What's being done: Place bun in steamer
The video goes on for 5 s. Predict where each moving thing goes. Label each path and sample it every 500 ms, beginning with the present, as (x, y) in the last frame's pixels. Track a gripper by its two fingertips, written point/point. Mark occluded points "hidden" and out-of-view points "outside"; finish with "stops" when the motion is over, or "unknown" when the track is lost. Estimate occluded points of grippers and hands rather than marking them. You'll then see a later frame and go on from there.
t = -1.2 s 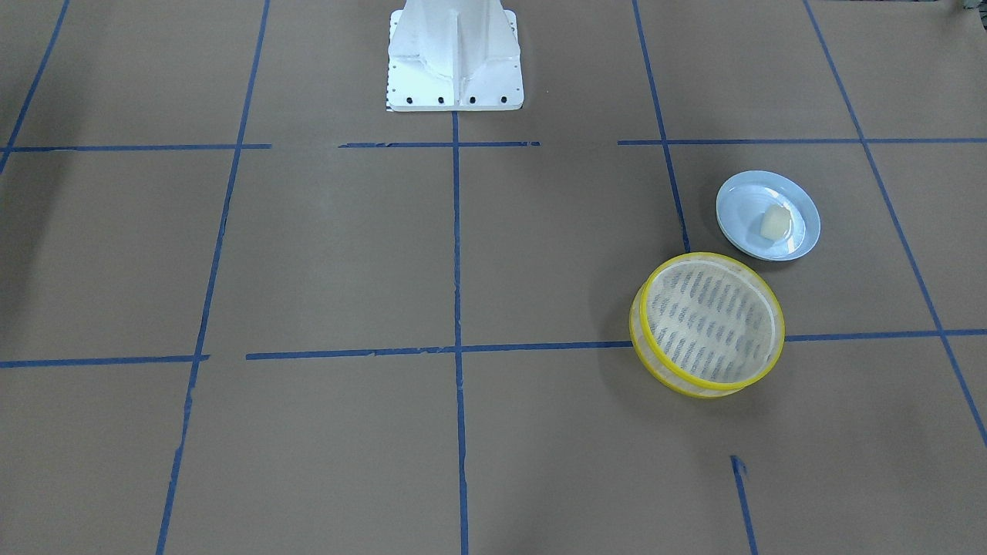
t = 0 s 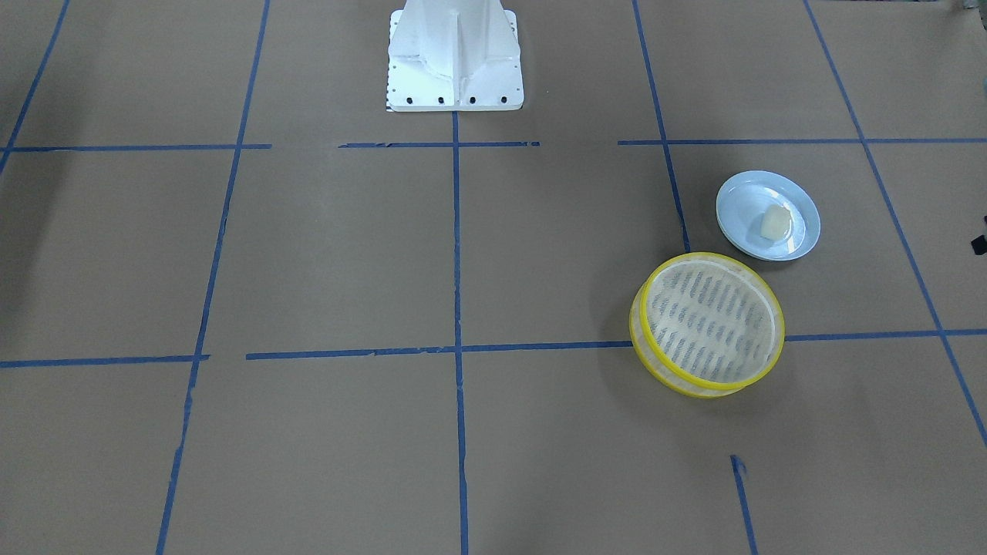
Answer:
white bun: (776, 222) (776, 222) (776, 222) (776, 222) (776, 222) (776, 222) (776, 222) (776, 222) (780, 223) (783, 223) (773, 253)
robot's left gripper: outside/(981, 248) (891, 256)/(836, 252) (802, 236)/(749, 232) (800, 229)/(749, 222) (798, 230)/(748, 223) (794, 232)/(749, 225) (796, 232)/(753, 226) (796, 232)/(758, 227) (788, 232)/(765, 229) (781, 222)/(765, 219) (781, 262)/(763, 259)

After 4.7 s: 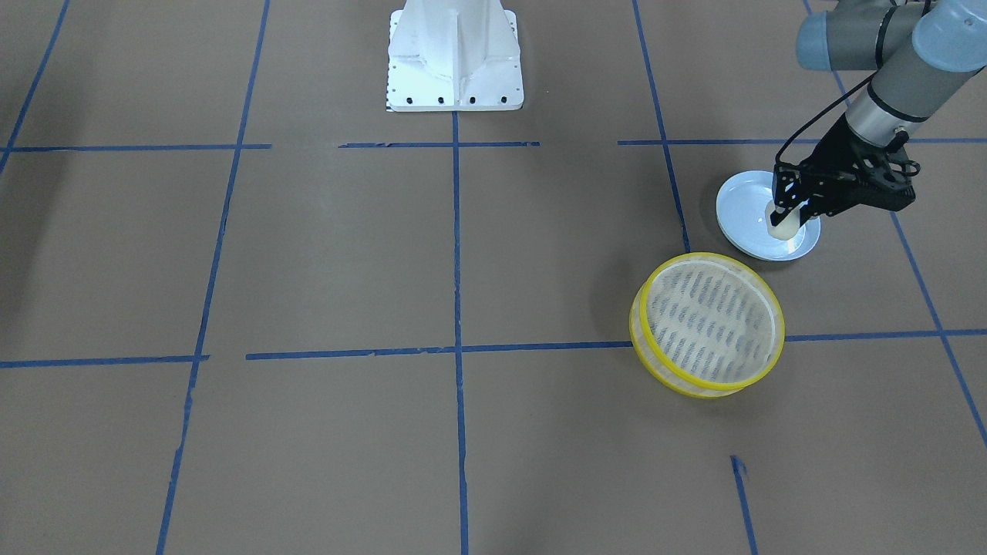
white bun: (785, 224) (763, 276) (735, 293) (707, 304) (697, 308) stops
robot's left gripper: (790, 231)/(773, 228) (770, 286)/(752, 285) (732, 316)/(715, 318) (711, 316)/(693, 319) (720, 314)/(687, 319) (789, 320)/(732, 326) outside/(921, 288) outside outside outside outside

